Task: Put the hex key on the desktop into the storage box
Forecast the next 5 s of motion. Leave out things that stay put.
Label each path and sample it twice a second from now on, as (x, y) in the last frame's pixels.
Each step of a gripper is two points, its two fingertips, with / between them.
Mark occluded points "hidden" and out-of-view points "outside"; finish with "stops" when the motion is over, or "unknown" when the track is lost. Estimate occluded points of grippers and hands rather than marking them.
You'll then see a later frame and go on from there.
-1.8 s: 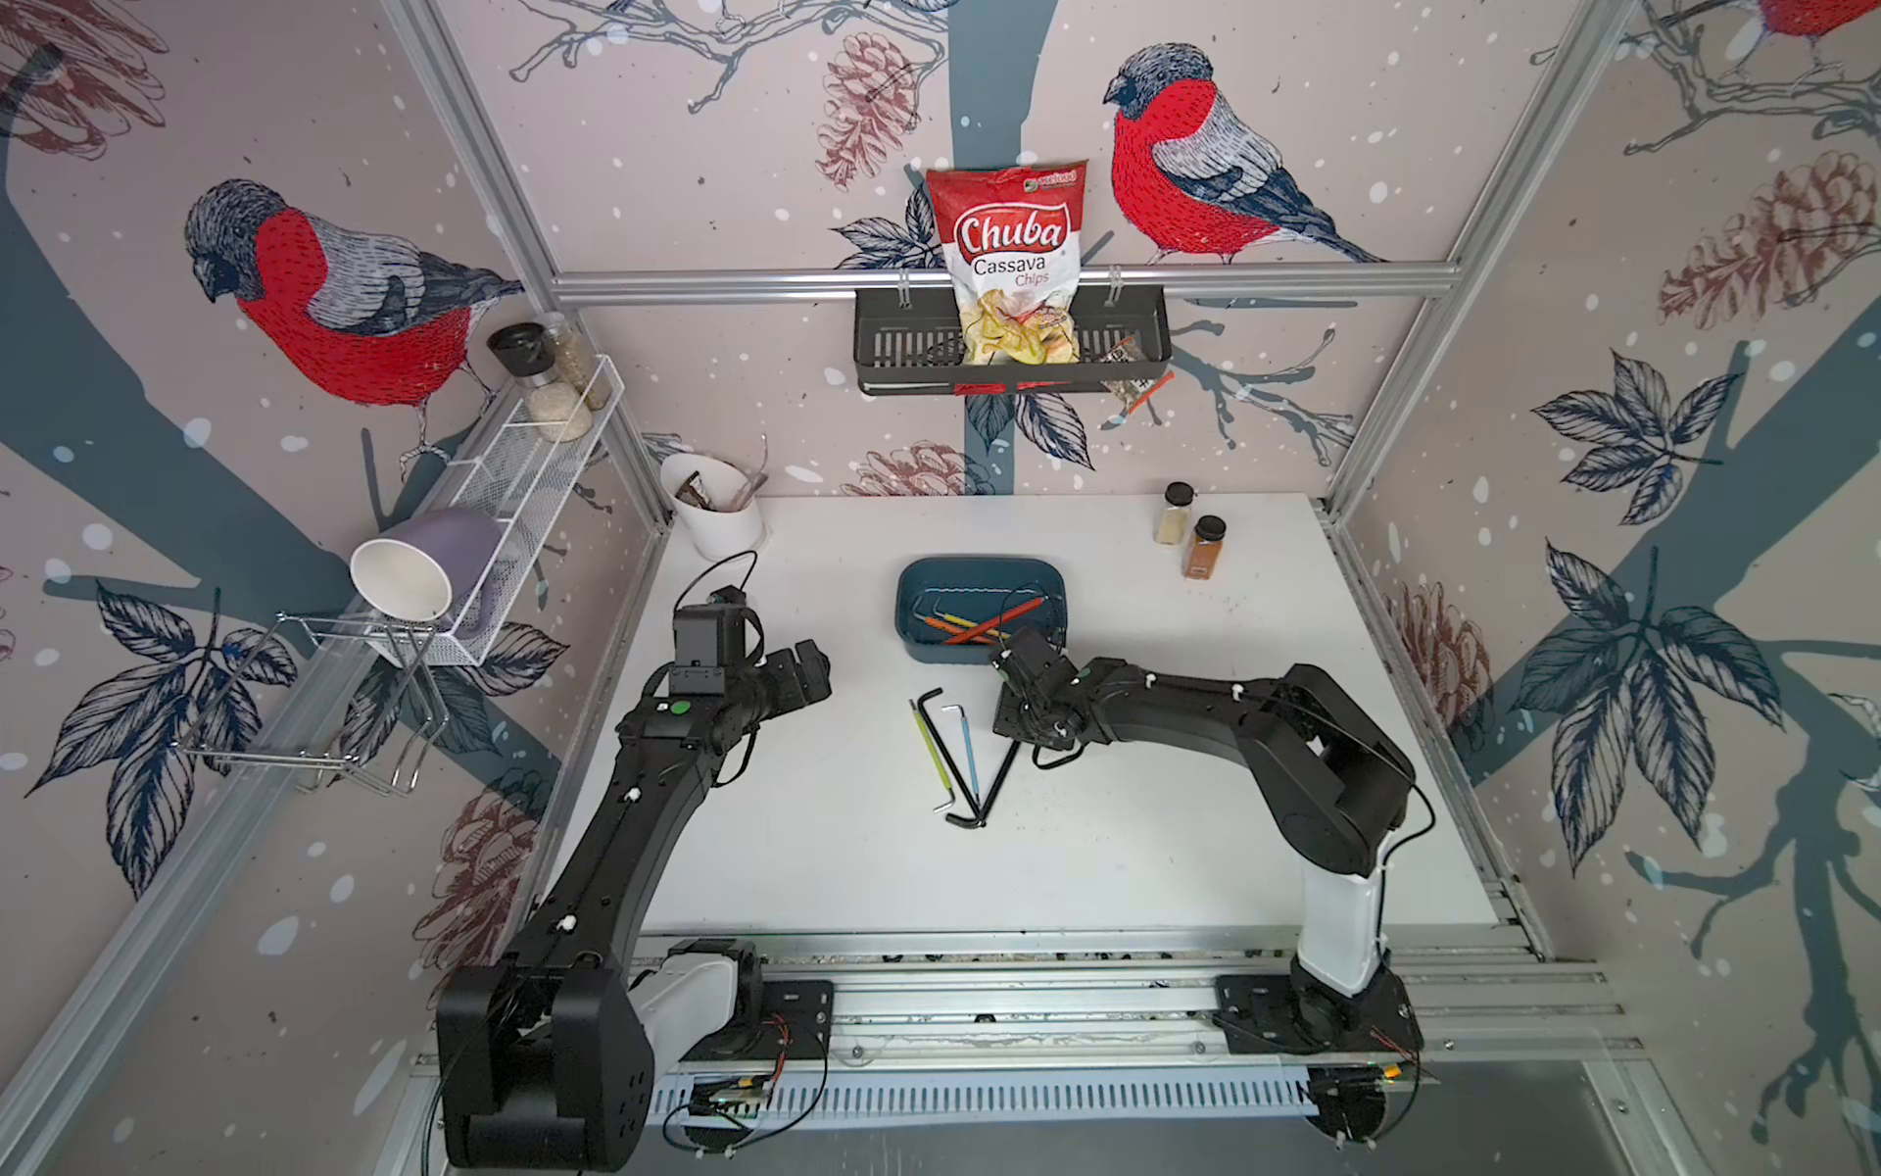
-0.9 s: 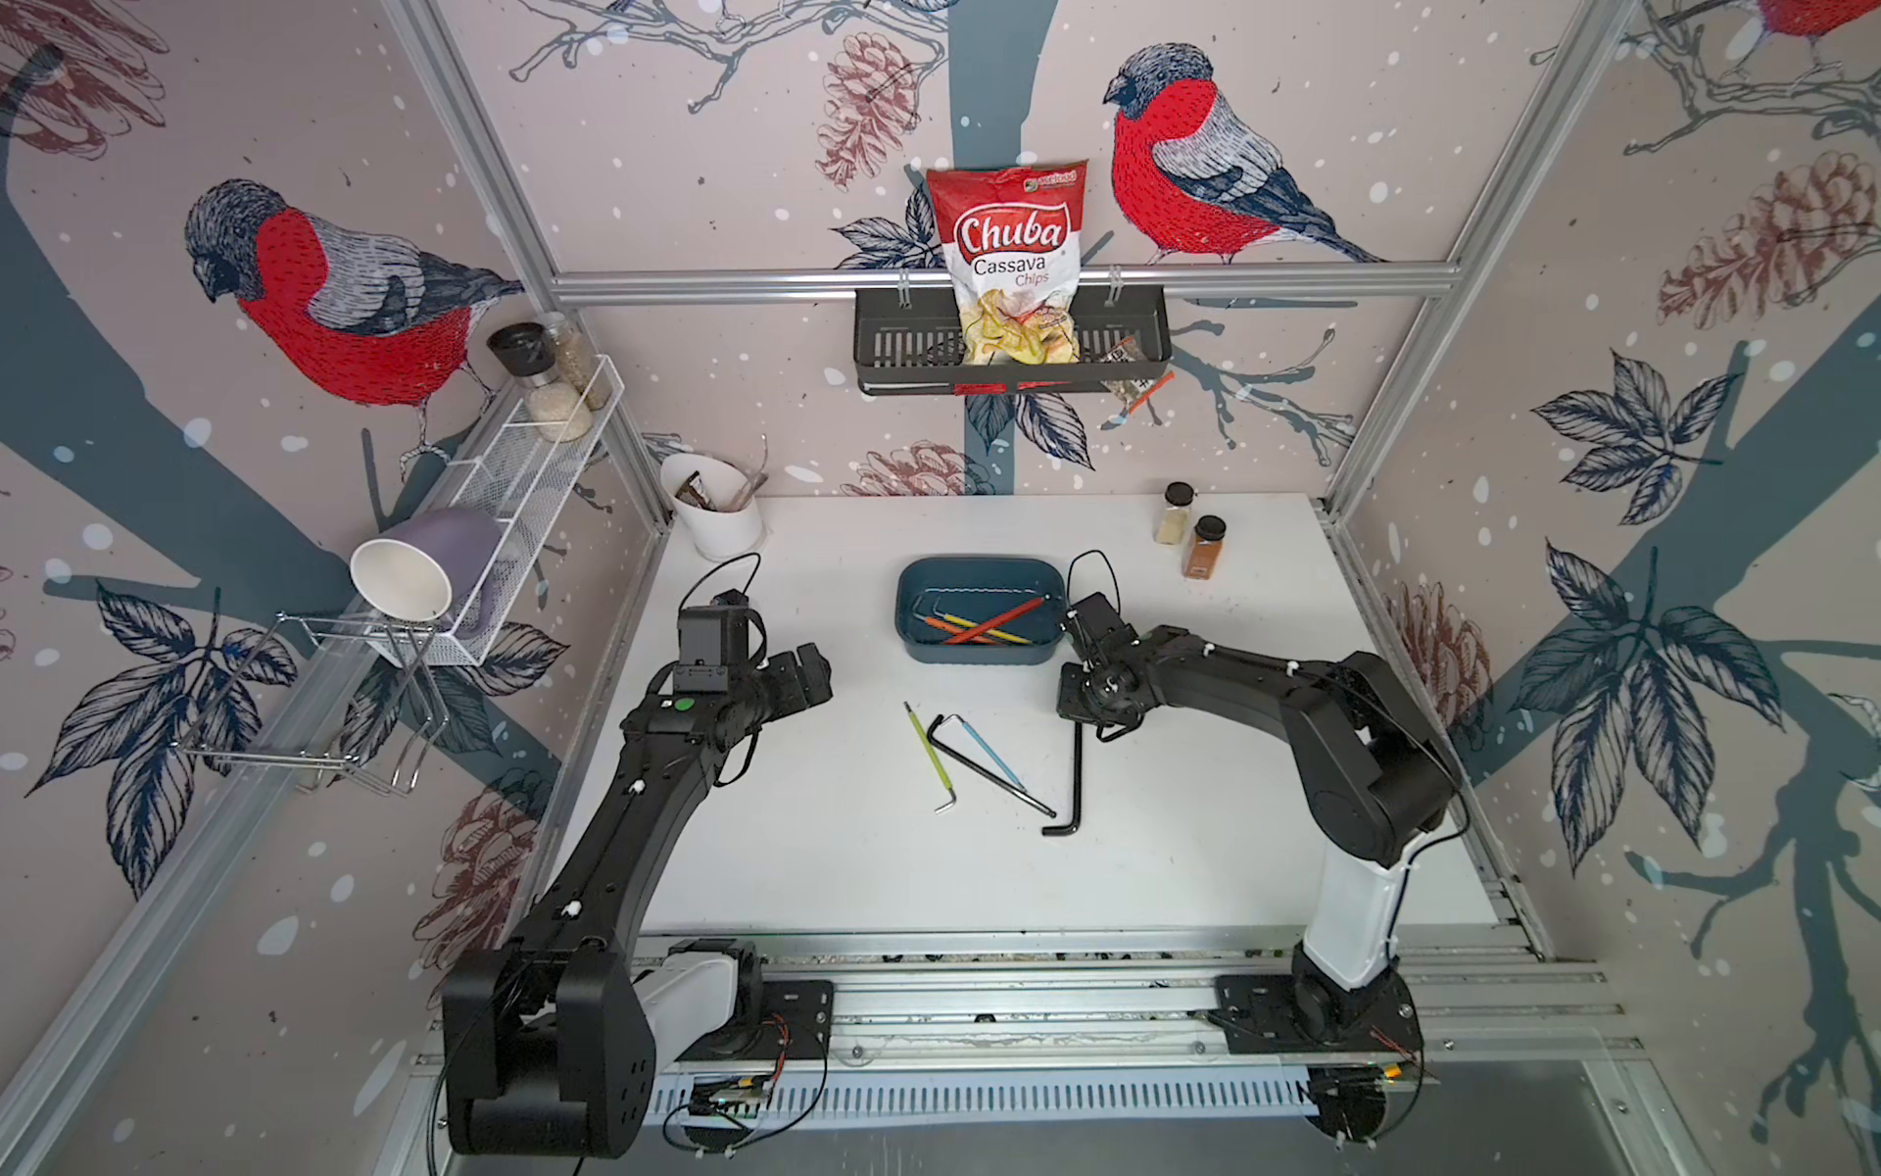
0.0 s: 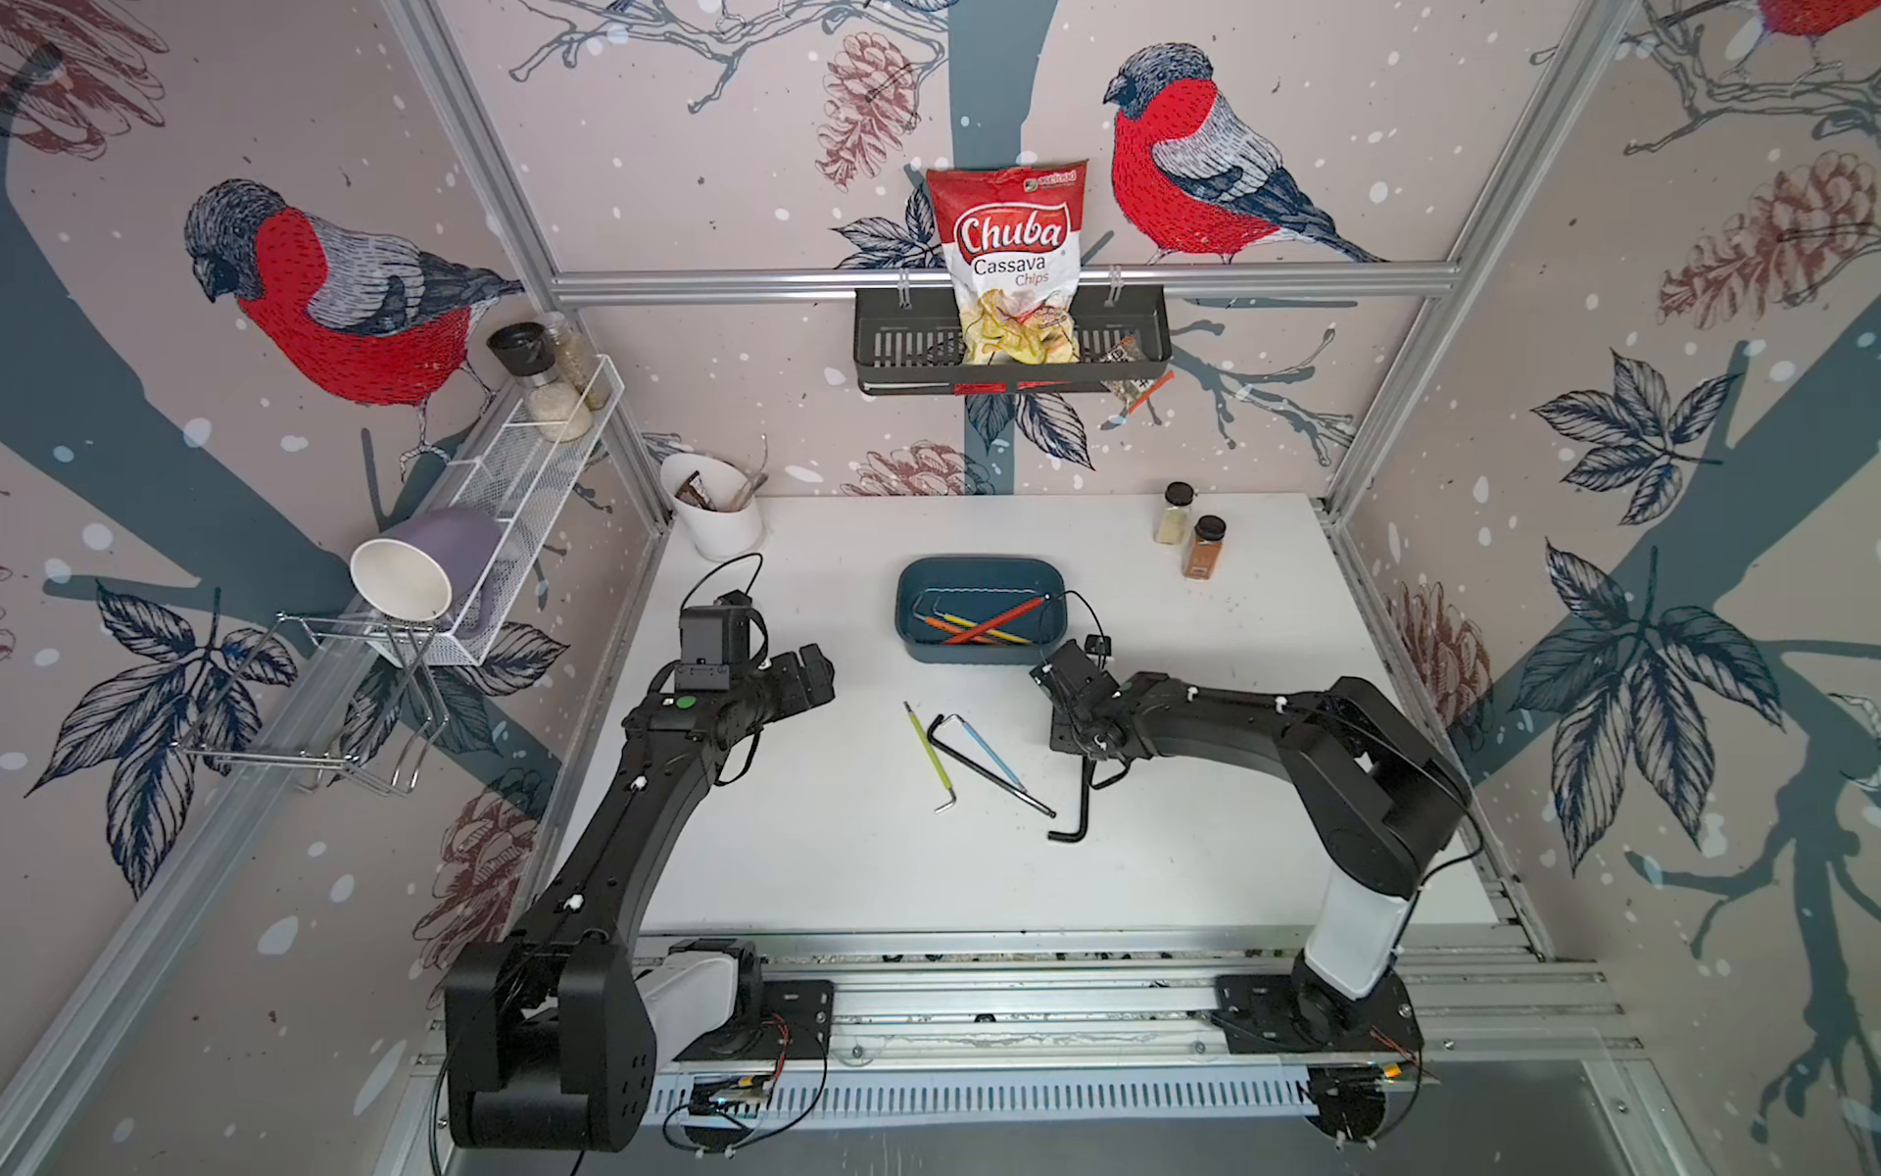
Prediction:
thick black hex key: (1082, 785) (1076, 800) (1087, 753) (1056, 689) (1026, 635) (995, 620) (968, 607) (954, 604) (954, 613) stops
robot's left gripper: (766, 691)/(830, 669) (766, 692)/(830, 669) (770, 699)/(833, 676) (763, 694)/(827, 670) (766, 679)/(826, 650) stops
robot's right gripper: (1072, 738)/(1094, 740) (1078, 742)/(1083, 743) (1094, 704)/(1100, 707) (1074, 615)/(1079, 619) (1043, 592)/(1046, 597) (1019, 590)/(1021, 596) (995, 571)/(996, 577) (983, 576)/(985, 582) (993, 583)/(994, 589) (991, 556)/(996, 587) (994, 530)/(1011, 557)

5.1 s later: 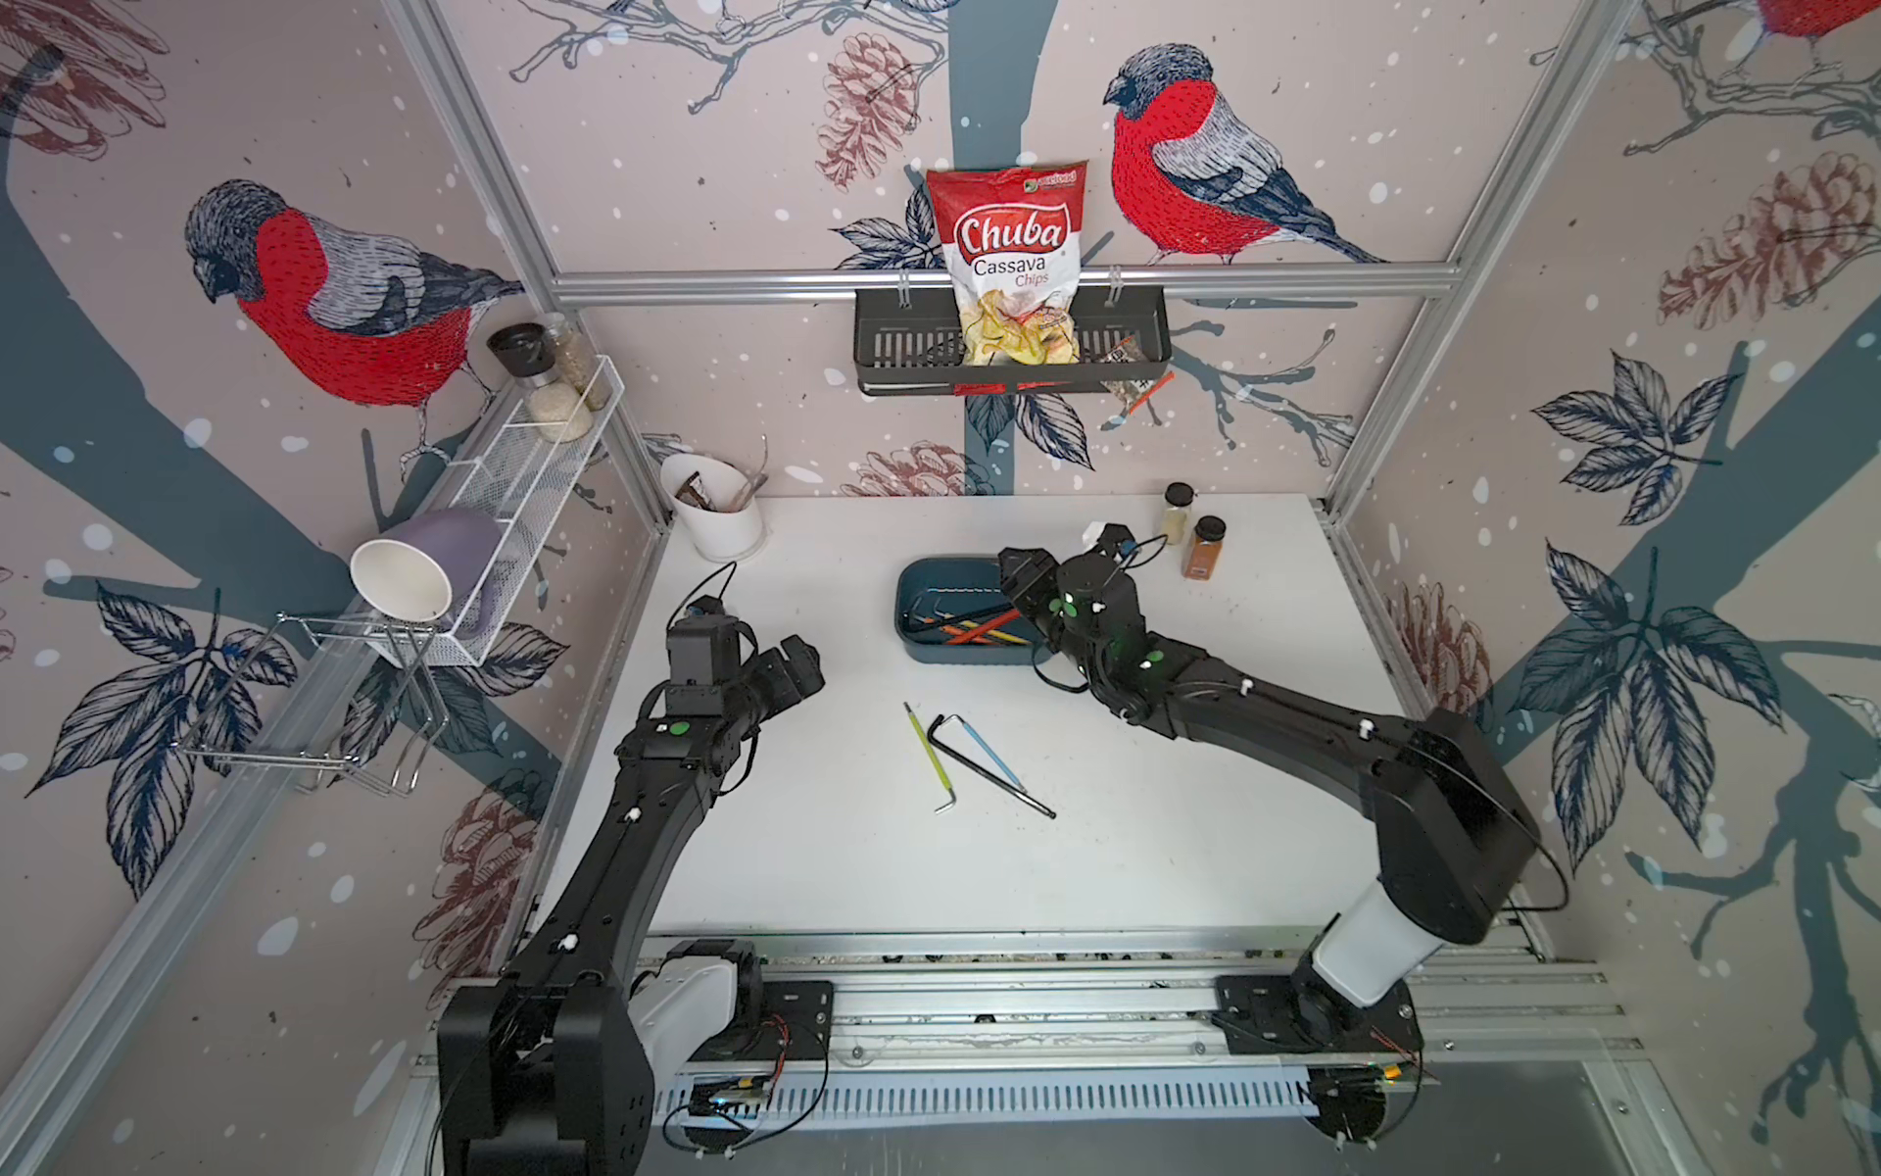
light blue hex key: (991, 750) (991, 750) (991, 750) (996, 751) (1009, 755) (1023, 759) stops
robot's right gripper: (1004, 551)/(1025, 575) (1025, 664)/(1059, 672) (967, 702)/(999, 699) (967, 728)/(996, 722) (967, 725)/(994, 719) (1000, 732)/(1030, 728) (996, 745)/(1027, 742) (995, 734)/(1014, 732) (1022, 740)/(1024, 740) (1028, 730)/(1042, 729) (1001, 751)/(1026, 748)

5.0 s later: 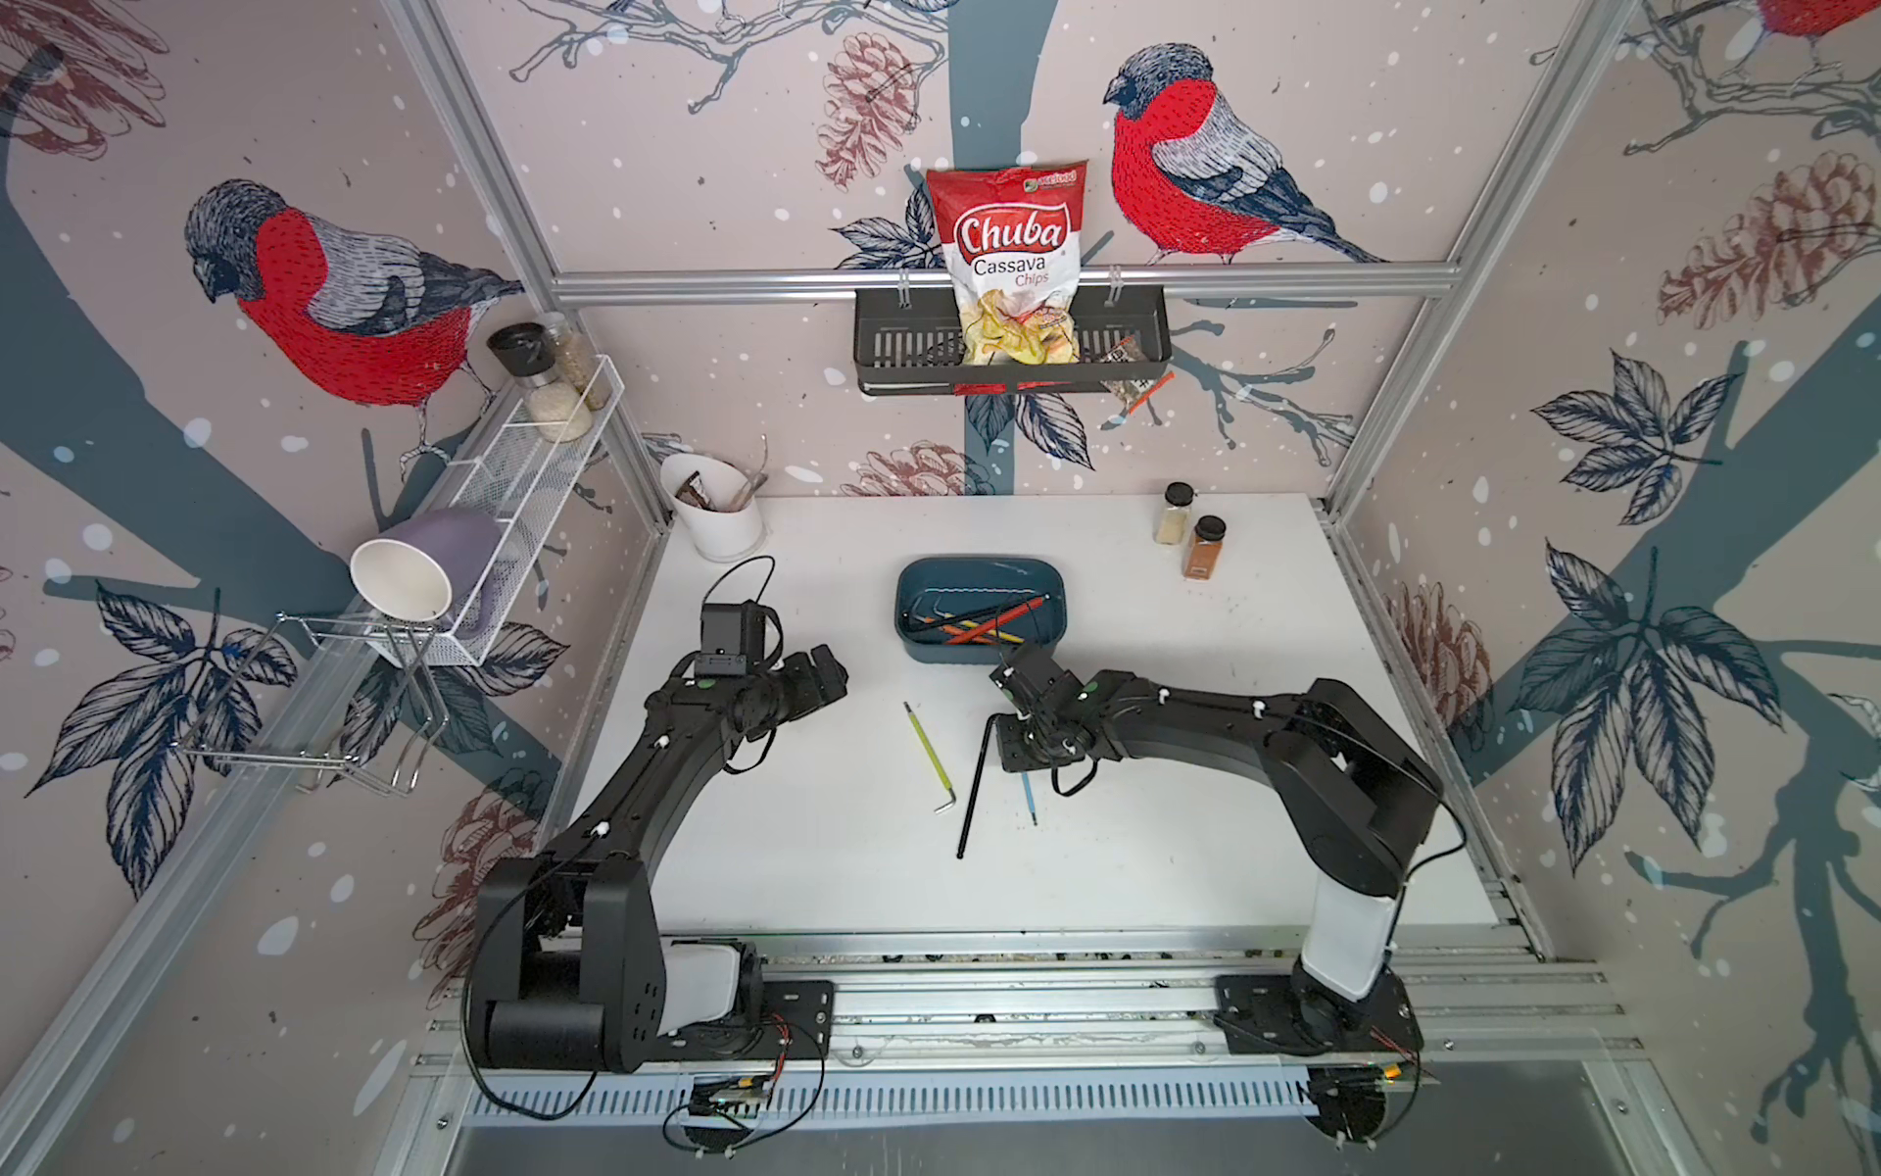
light blue hex key: (1026, 773) (1026, 773) (1034, 784) (1032, 790) (1032, 791) (1029, 791) (1035, 783) (1035, 726) (1010, 619) (998, 612) (973, 617)
robot's right gripper: (1001, 751)/(1026, 748) (1016, 756)/(1020, 755) (1027, 761)/(1030, 761) (1046, 738)/(1048, 738) (1019, 775)/(1039, 772) (1020, 787)/(1035, 784) (1024, 781)/(1027, 781) (1031, 711)/(1034, 711) (1013, 603)/(1016, 604) (985, 581)/(998, 594) (976, 563)/(999, 582)

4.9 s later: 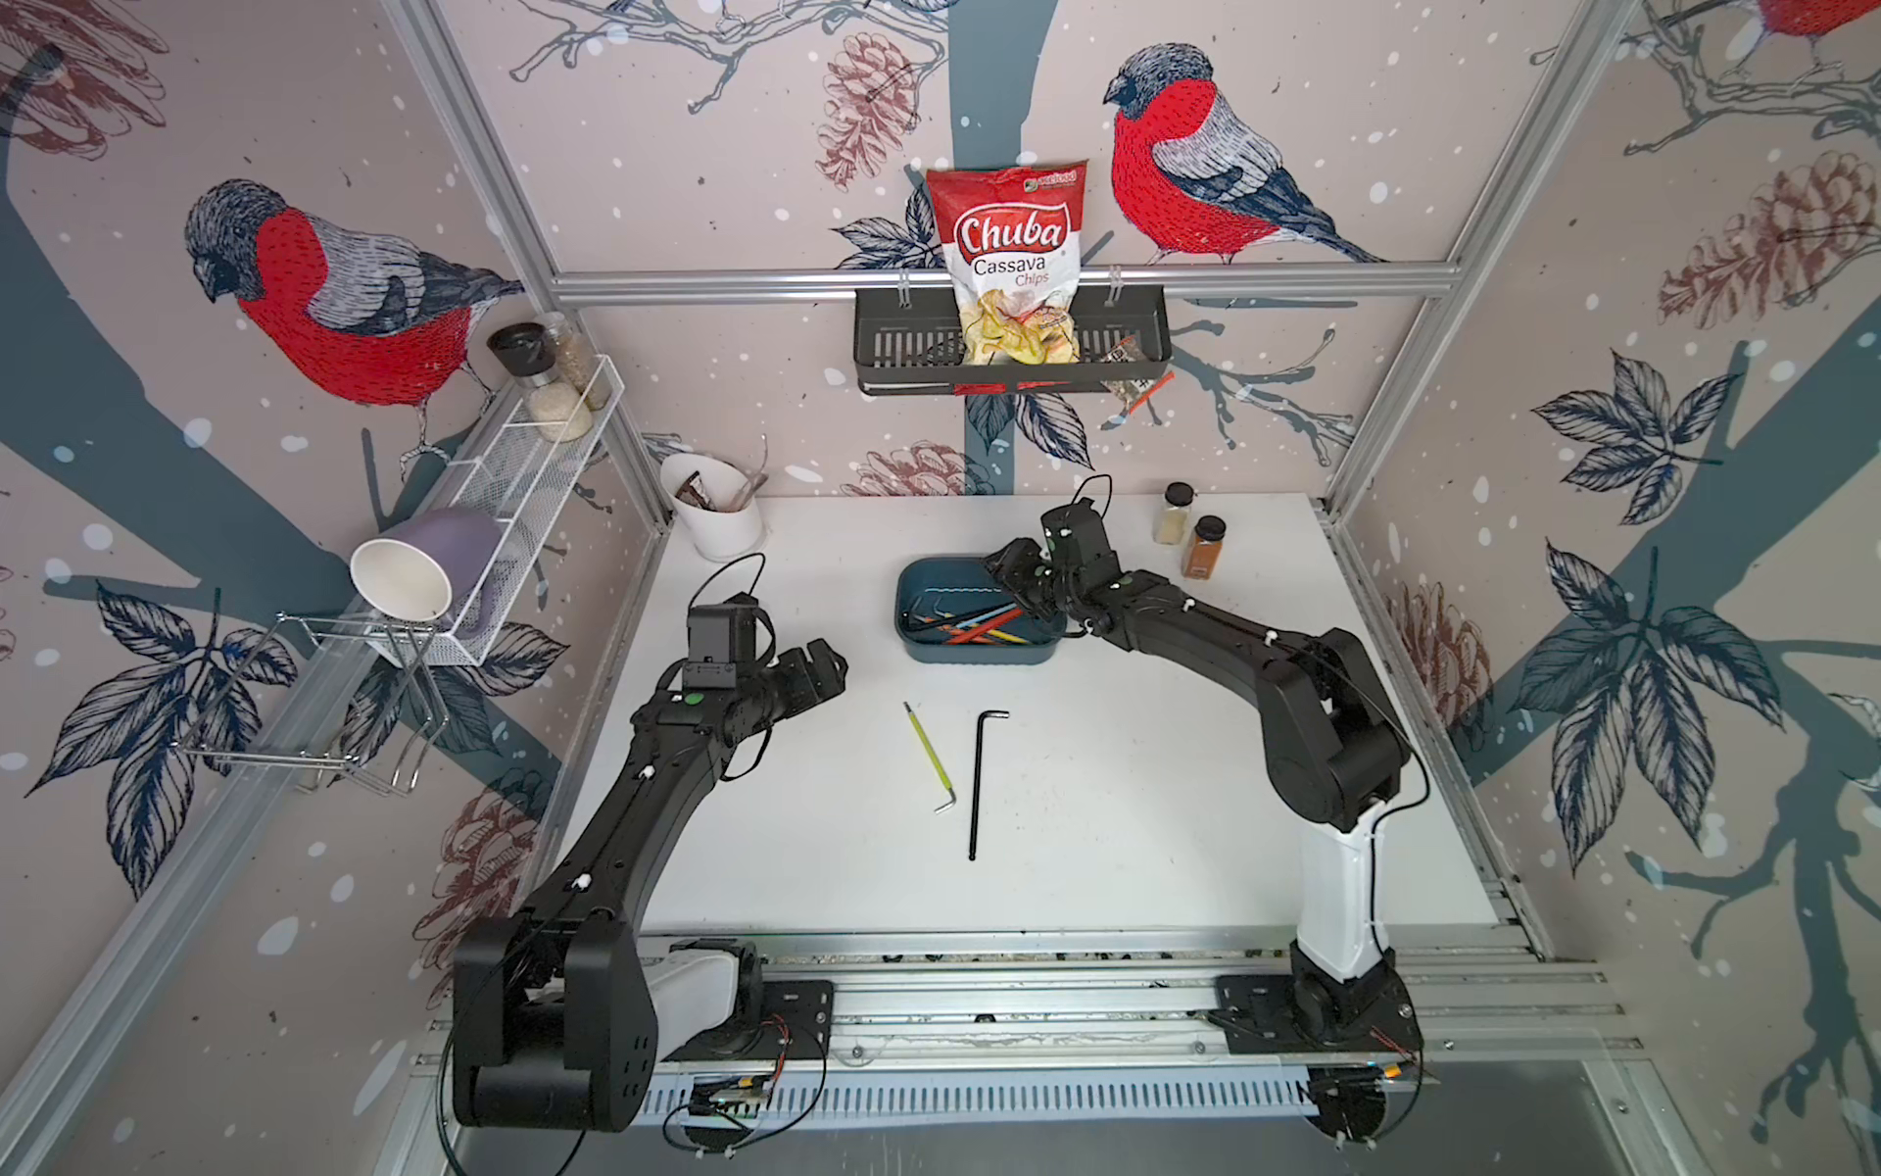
thin black hex key: (979, 779) (979, 779) (979, 779) (979, 779) (979, 779) (979, 777) (976, 757) (978, 680) (965, 615) stops
robot's right gripper: (981, 562)/(1001, 582) (983, 672)/(1016, 682) (977, 749)/(1012, 753) (964, 754)/(997, 757) (960, 761)/(991, 761) (972, 760)/(980, 759) (973, 733)/(978, 733) (976, 650)/(981, 652) (977, 570)/(980, 573) (971, 563)/(973, 567) (979, 565)/(985, 581)

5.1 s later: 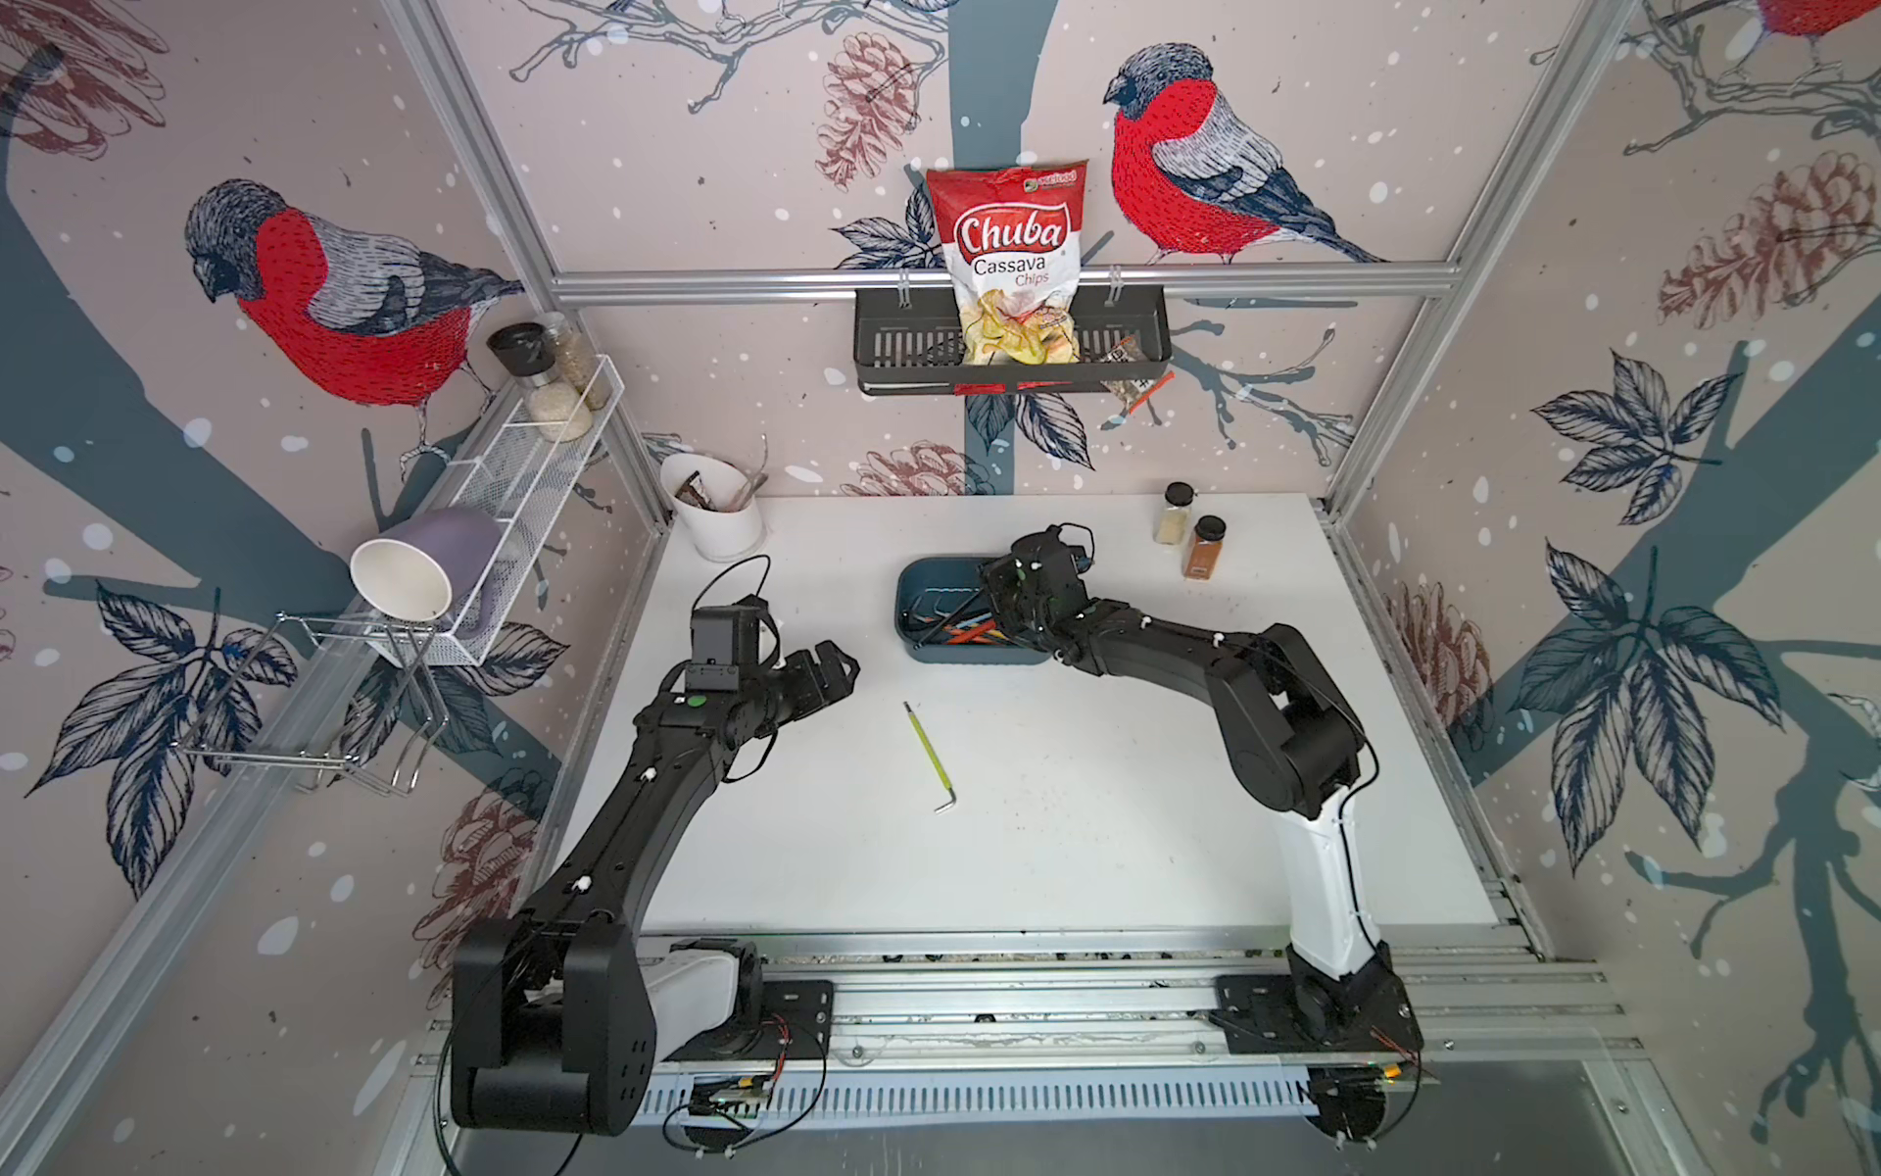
yellow-green hex key: (932, 756) (932, 756) (932, 756) (932, 756) (932, 756) (932, 756) (955, 748) (967, 669) (973, 608) (976, 608) (986, 621)
robot's left gripper: (800, 695)/(856, 666) (799, 695)/(855, 667) (790, 696)/(847, 667) (786, 699)/(844, 669) (782, 699)/(840, 669) (756, 695)/(815, 661) stops
robot's right gripper: (978, 562)/(987, 586) (969, 530)/(983, 557) (926, 656)/(958, 661) (913, 736)/(946, 729) (920, 762)/(950, 753) (928, 761)/(947, 755) (961, 752)/(965, 752) (949, 662)/(953, 662) (976, 603)/(979, 605) (972, 589)/(978, 596) (969, 545)/(987, 570)

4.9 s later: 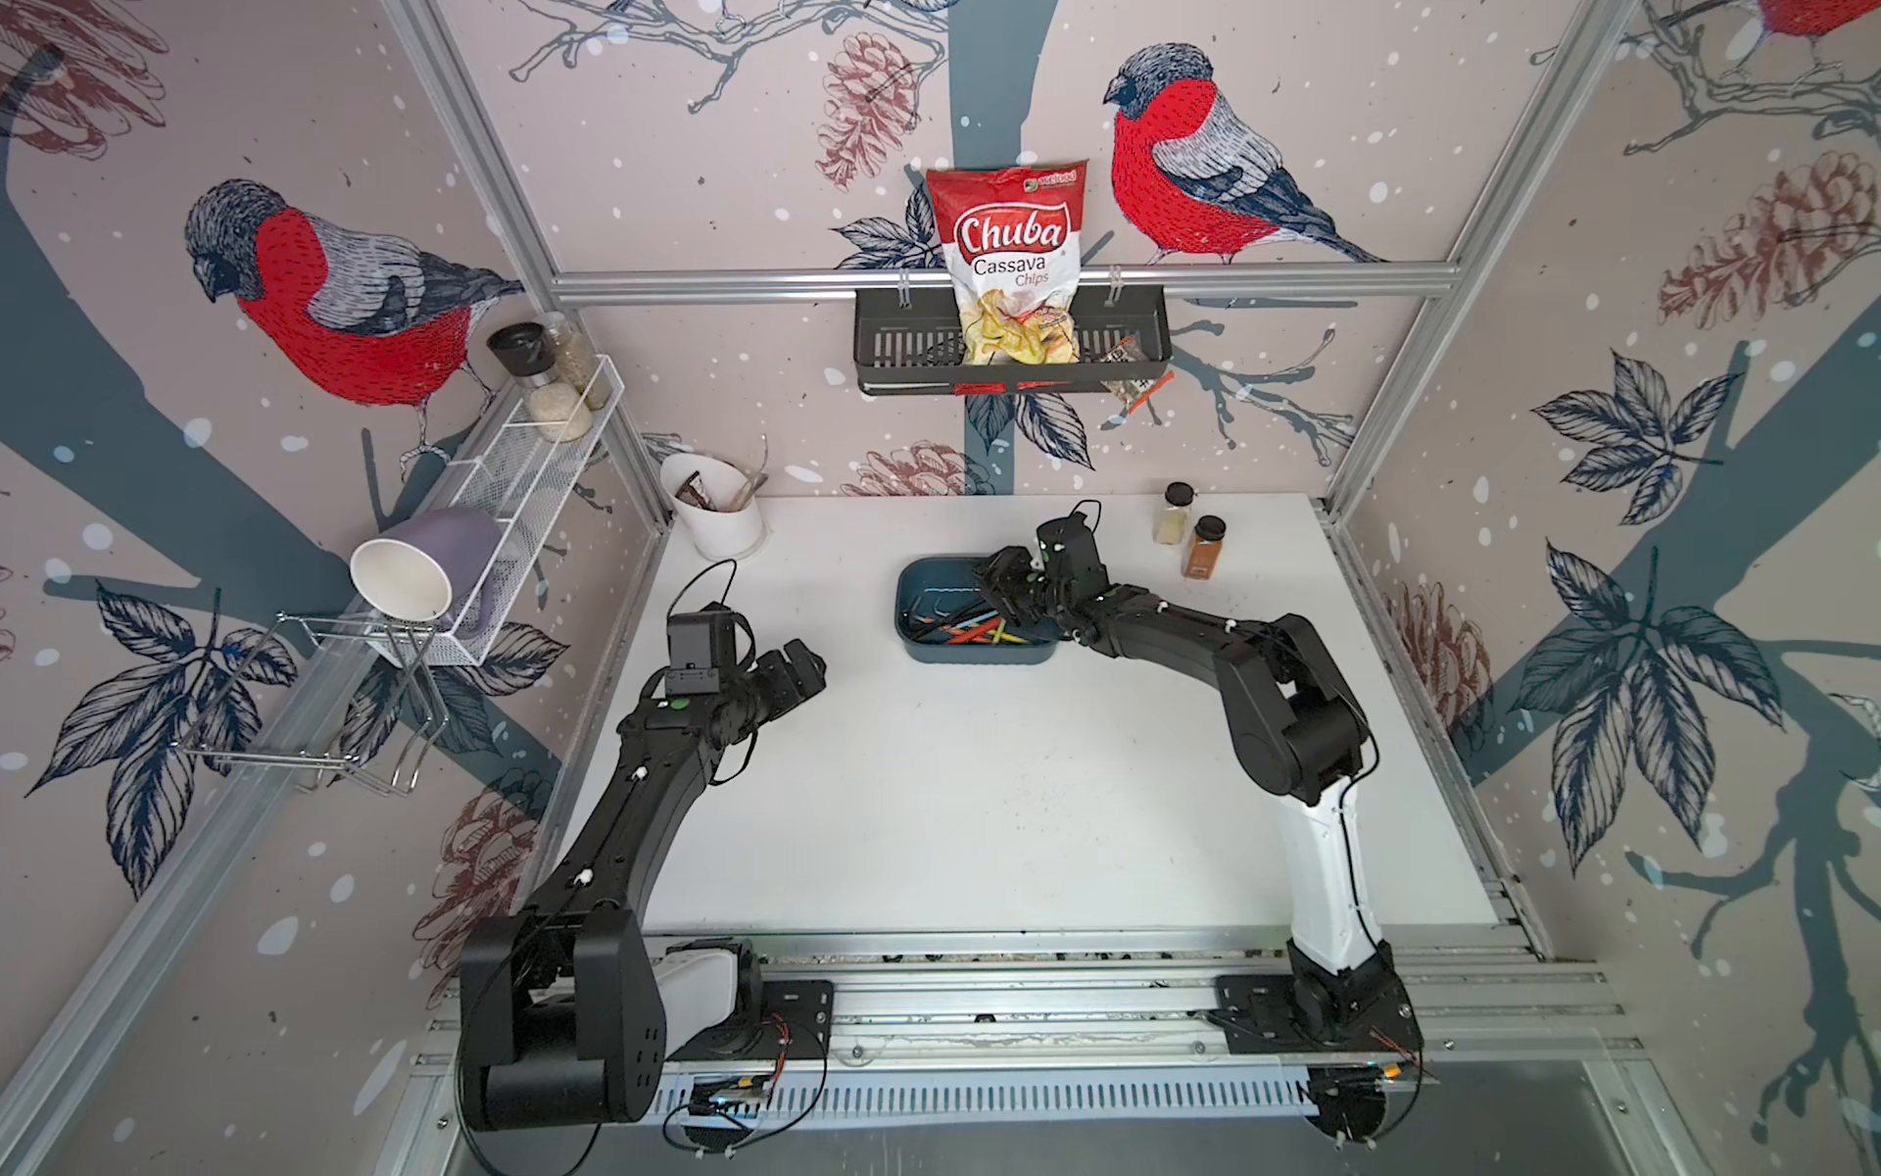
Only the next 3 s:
robot's left gripper: (767, 699)/(822, 664) (741, 676)/(802, 645) (693, 661)/(764, 633) (695, 683)/(764, 661) (711, 676)/(781, 660) stops
robot's right gripper: (967, 566)/(982, 589) (990, 542)/(1037, 571) (1118, 600)/(1189, 616) (1255, 642)/(1332, 675) (1273, 653)/(1349, 684) stops

